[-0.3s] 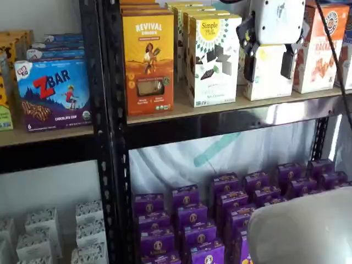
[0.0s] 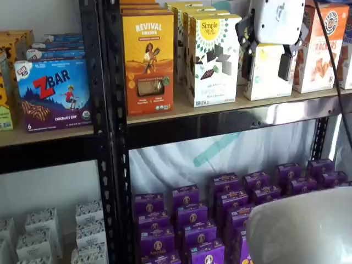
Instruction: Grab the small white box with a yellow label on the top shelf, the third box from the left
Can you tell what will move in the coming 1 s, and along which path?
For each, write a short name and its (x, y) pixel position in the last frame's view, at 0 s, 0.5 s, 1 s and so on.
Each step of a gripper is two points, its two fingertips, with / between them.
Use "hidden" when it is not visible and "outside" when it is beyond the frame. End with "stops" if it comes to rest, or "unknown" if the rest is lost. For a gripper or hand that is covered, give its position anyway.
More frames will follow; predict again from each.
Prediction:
white gripper with black fingers: (246, 79)/(283, 79) (249, 77)/(284, 74) (253, 69)/(285, 65)

